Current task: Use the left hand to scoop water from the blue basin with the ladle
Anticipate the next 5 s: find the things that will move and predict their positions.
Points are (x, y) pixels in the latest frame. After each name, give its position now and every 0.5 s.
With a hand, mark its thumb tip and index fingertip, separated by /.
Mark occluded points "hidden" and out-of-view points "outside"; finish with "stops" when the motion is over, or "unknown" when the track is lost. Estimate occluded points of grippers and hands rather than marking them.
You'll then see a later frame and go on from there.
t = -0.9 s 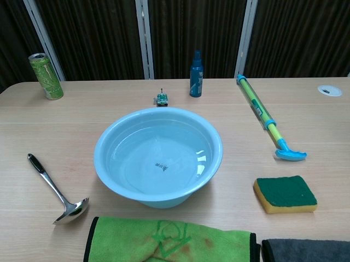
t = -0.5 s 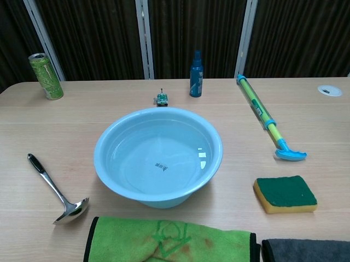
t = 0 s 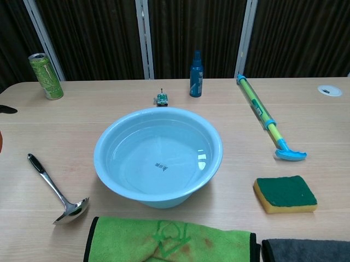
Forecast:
steel ladle with black handle: (59, 193) (59, 193) (59, 193) (59, 193) (60, 192) (63, 190) (64, 191) (65, 200) (82, 206) (113, 178) (118, 155)
left robot hand: (0, 175)/(0, 154) (23, 181)/(32, 164) (35, 186)/(43, 172) (44, 189)/(51, 176) (48, 188)/(54, 178) (49, 186)/(50, 180) (42, 186)/(42, 181) (37, 192)/(36, 188) (54, 198)/(54, 193) (85, 168)/(86, 162) (91, 146)/(92, 142)

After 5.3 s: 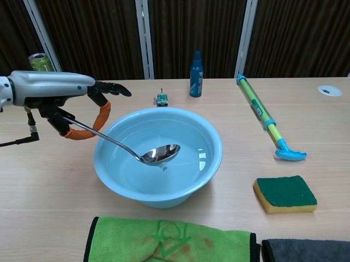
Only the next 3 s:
steel ladle with black handle: (120, 141) (138, 150) (142, 157) (130, 153) (115, 142) (100, 124) (96, 113)
left robot hand: (95, 134)/(95, 130) (115, 142)/(116, 138) (122, 150)/(123, 146) (112, 147)/(112, 143) (98, 136)/(98, 133) (83, 117)/(84, 113) (78, 105)/(79, 102)

